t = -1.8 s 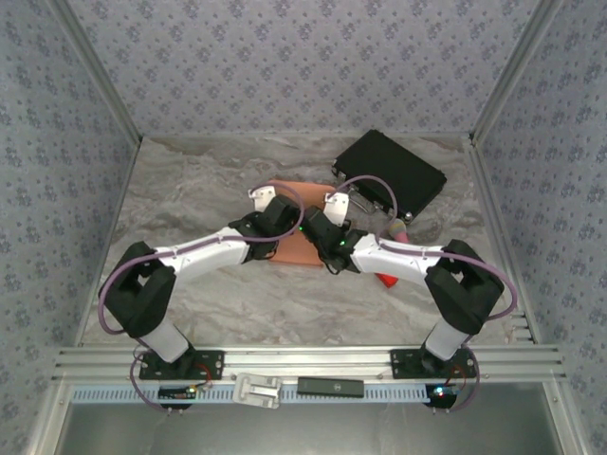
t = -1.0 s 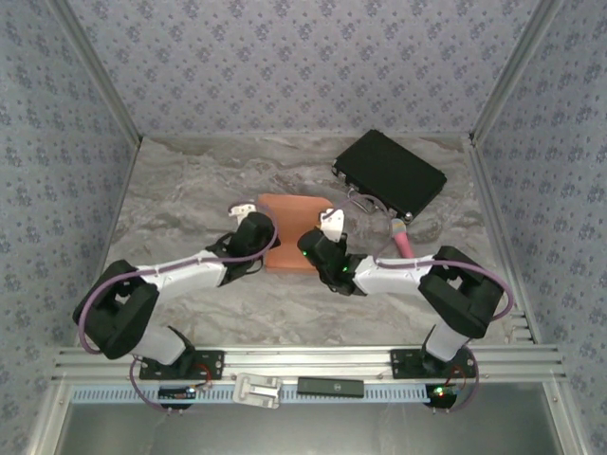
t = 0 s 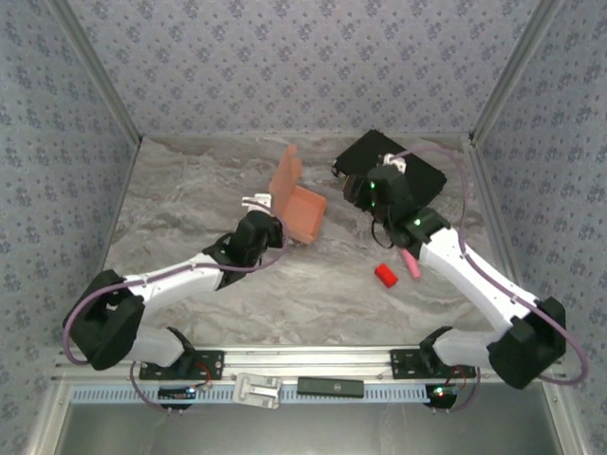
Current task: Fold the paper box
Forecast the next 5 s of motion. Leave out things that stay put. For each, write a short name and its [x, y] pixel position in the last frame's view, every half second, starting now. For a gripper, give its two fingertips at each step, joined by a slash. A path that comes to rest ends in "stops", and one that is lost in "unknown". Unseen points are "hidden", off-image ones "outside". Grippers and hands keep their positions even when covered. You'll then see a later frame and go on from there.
salmon-pink paper box: [296, 201] [299, 223] [298, 240] [294, 237] [292, 234] [291, 231] [290, 230] [288, 234] [287, 239] stops
robot's left gripper: [274, 218]/[274, 218] [284, 236]/[284, 236] [269, 228]/[270, 229] [268, 221]/[268, 222] [270, 218]/[270, 218] [270, 218]/[270, 218] [267, 218]/[268, 219] [266, 227]/[266, 227] [263, 232]/[263, 232] stops
robot's right gripper: [352, 183]/[372, 190] [363, 178]/[384, 185] [347, 187]/[364, 194] [349, 226]/[362, 231] [329, 242]/[339, 241] [321, 236]/[331, 234] [314, 229]/[325, 225] [313, 235]/[324, 231] [311, 246]/[323, 241] [312, 251]/[325, 245] [328, 229]/[347, 223]

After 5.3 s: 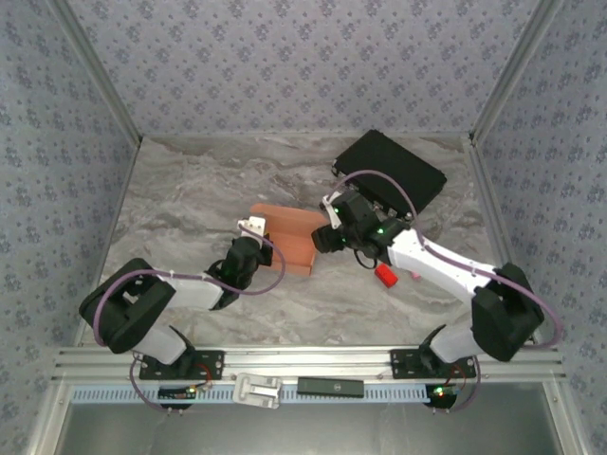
salmon-pink paper box: [289, 239] [289, 239] [289, 239] [288, 236] [295, 219] [296, 221] [296, 225] [296, 227] stops
robot's left gripper: [263, 233]/[264, 233] [263, 232]/[264, 232] [264, 232]/[264, 232] [263, 232]/[265, 232] [222, 217]/[256, 219] [247, 184]/[268, 196] [260, 194]/[273, 210] [272, 193]/[277, 202] [274, 202]/[277, 208] stops
robot's right gripper: [318, 237]/[335, 229] [315, 221]/[329, 213] [317, 229]/[322, 225] [319, 227]/[319, 227] [328, 221]/[329, 221] [329, 224]/[329, 223] [328, 224]/[328, 223] [327, 227]/[327, 226] [327, 226]/[327, 225] [328, 223]/[329, 223] [329, 221]/[330, 220]

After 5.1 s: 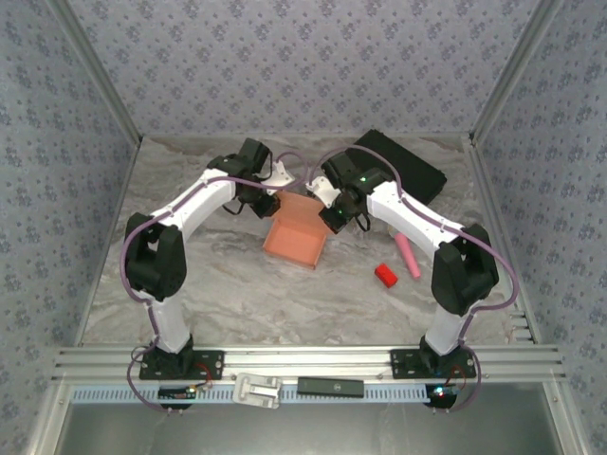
salmon-pink paper box: [300, 229] [300, 227] [301, 226] [303, 214] [304, 208] [301, 212] [304, 217] [304, 221] [307, 225] [314, 230] [317, 229]
robot's left gripper: [272, 208]/[274, 210] [273, 207]/[273, 207] [275, 209]/[275, 210] [276, 198]/[277, 198] [277, 197]/[278, 197] [275, 205]/[276, 205] [278, 210]/[279, 210] [280, 213]/[281, 213] [282, 217]/[283, 217] [288, 219]/[289, 219] [290, 219]/[291, 219]
robot's right gripper: [329, 220]/[330, 220] [330, 220]/[330, 220] [330, 216]/[331, 216] [328, 201]/[328, 201] [328, 191]/[328, 191] [324, 199]/[325, 199] [327, 201]/[327, 201] [329, 209]/[330, 209] [327, 216]/[333, 216] [322, 225]/[339, 225] [330, 238]/[346, 240]

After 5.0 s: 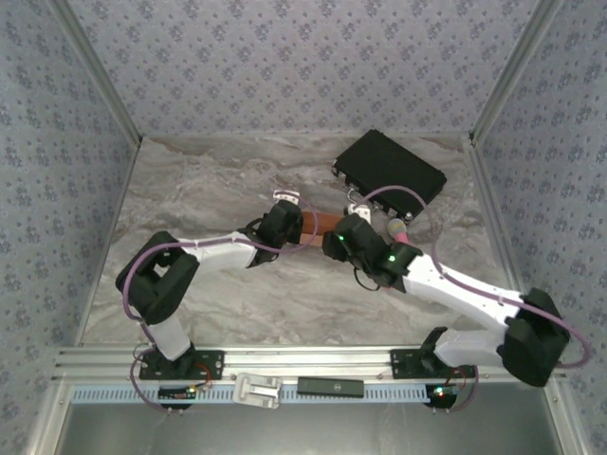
robot's left gripper: [290, 219]/[291, 219] [290, 219]/[291, 219] [289, 221]/[292, 221] [275, 241]/[289, 244] [273, 240]/[288, 241] [259, 212]/[271, 209] [287, 231]/[292, 230] [276, 218]/[287, 218] [280, 222]/[291, 222] [284, 224]/[294, 224] [287, 224]/[293, 224]
robot's right gripper: [329, 238]/[346, 239] [356, 214]/[365, 220] [331, 200]/[338, 204] [322, 216]/[329, 219] [320, 221]/[327, 224] [321, 224]/[327, 227] [322, 230]/[328, 232] [328, 223]/[336, 225] [349, 223]/[358, 226] [347, 232]/[355, 235] [342, 230]/[353, 234]

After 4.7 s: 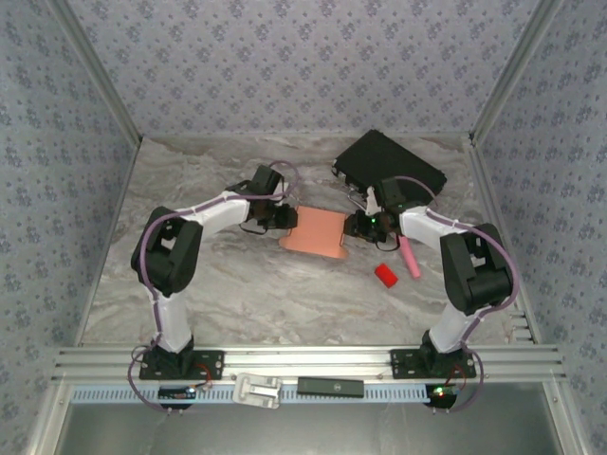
salmon-pink paper box: [316, 231] [314, 231] [311, 230] [309, 229] [309, 222] [312, 206] [312, 193] [308, 192] [308, 191] [300, 199] [279, 212]
robot's left gripper: [286, 225]/[294, 224] [287, 224]/[293, 224] [286, 222]/[290, 222] [285, 222]/[290, 221] [271, 227]/[286, 224] [260, 207]/[268, 190] [277, 193]/[279, 170] [290, 193]/[288, 171] [295, 192]/[293, 179] [285, 203]/[283, 189] [253, 225]/[252, 210]
robot's right gripper: [345, 232]/[354, 235] [340, 229]/[352, 234] [337, 229]/[348, 236] [327, 226]/[338, 235] [326, 221]/[331, 230] [331, 196]/[334, 207] [330, 187]/[334, 199] [327, 186]/[330, 199] [329, 184]/[332, 198] [346, 179]/[353, 200] [343, 200]/[359, 193]

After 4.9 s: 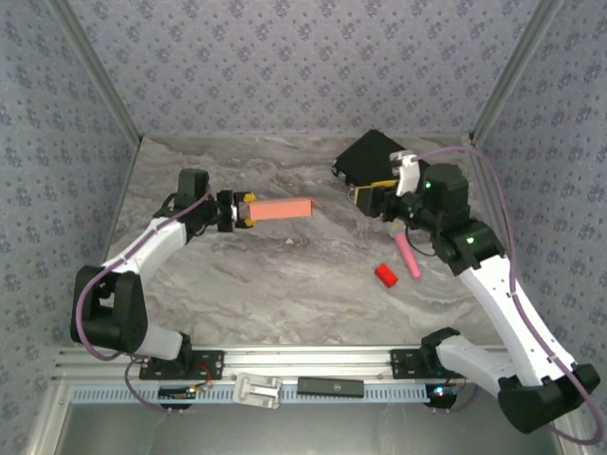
salmon-pink paper box: [280, 209] [275, 226] stops
robot's left gripper: [256, 217]/[255, 202] [251, 238]/[250, 224] [250, 240]/[249, 227] [250, 241]/[249, 227] [250, 240]/[249, 227] [251, 239]/[249, 226] [251, 239]/[249, 225] [251, 239]/[250, 225] [252, 240]/[250, 227] [253, 238]/[250, 225] [252, 233]/[249, 220]
robot's right gripper: [356, 191]/[371, 188] [318, 220]/[332, 208] [313, 222]/[323, 213] [309, 219]/[314, 215] [309, 218]/[309, 218] [307, 216]/[307, 216] [305, 215]/[305, 215] [306, 219]/[306, 219] [306, 225]/[306, 225] [306, 226]/[306, 226] [308, 219]/[324, 218]

